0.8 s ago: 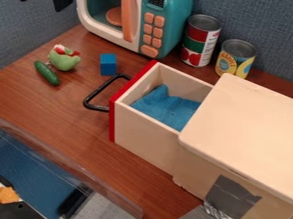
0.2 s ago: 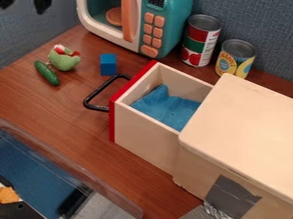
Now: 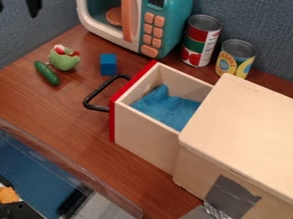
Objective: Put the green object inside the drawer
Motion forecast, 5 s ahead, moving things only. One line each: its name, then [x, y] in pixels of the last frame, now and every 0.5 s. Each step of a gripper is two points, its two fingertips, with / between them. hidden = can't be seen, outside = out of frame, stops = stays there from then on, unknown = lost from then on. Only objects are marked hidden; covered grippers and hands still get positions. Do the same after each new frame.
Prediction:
green toy cucumber: [47, 73] [47, 73] [47, 73] [46, 72] [46, 73] [41, 76] [44, 72] [56, 57] [80, 47] [104, 44] [115, 62]
light green plush toy: [64, 59] [64, 59] [64, 59] [65, 57] [66, 53] stops
black robot gripper: [0, 11]/[33, 17] [7, 41]/[42, 43] [14, 68]/[50, 66] [18, 72]/[50, 69] [26, 71]/[51, 68] [29, 76]/[47, 73] [36, 71]/[50, 70] [50, 53]/[65, 53] [78, 41]/[92, 42] [105, 37]/[119, 39] [117, 57]/[130, 56]

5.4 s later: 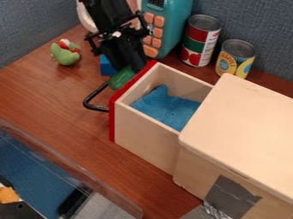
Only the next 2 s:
green toy cucumber: [125, 76] [135, 85] [143, 97] [146, 109] [146, 109]
black robot gripper: [126, 73]/[139, 69] [135, 80]/[149, 78] [143, 88]/[158, 84] [127, 85]/[147, 79] [83, 63]/[101, 57]

